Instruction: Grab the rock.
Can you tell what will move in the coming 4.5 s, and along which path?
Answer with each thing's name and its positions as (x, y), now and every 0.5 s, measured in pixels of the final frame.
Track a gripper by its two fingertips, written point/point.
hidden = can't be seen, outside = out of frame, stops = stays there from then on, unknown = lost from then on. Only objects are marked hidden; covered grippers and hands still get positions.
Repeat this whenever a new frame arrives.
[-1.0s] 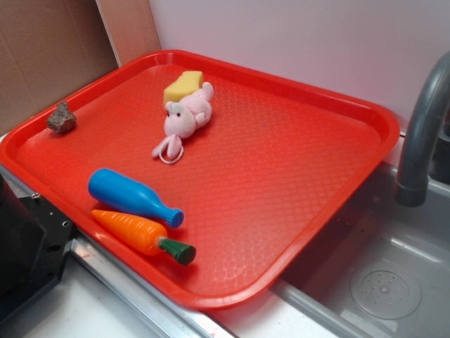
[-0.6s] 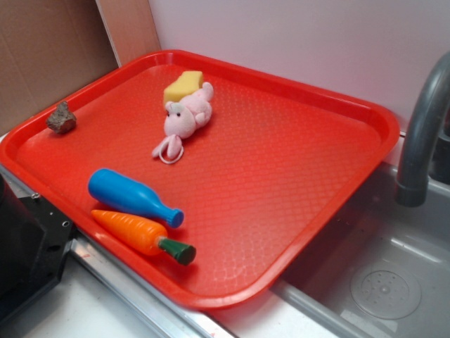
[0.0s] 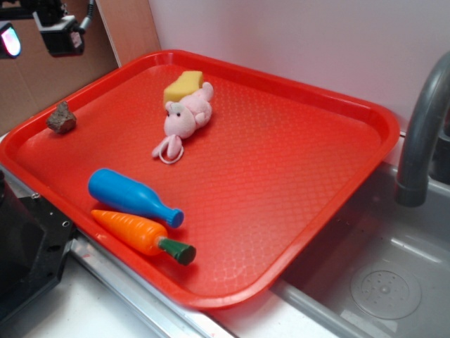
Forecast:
brown-gray rock: (61, 118) (61, 118) (61, 118) (61, 118) (61, 118) (62, 118) (64, 117) (66, 114) (77, 100) (91, 60)
black robot gripper: (11, 56)/(58, 54) (13, 94)/(63, 81) (25, 125)/(71, 109) (32, 145)/(78, 133) (40, 137)/(84, 127) (41, 135)/(87, 125) (42, 127)/(91, 118) (37, 122)/(82, 113) (57, 107)/(95, 102) (75, 63)/(109, 63)

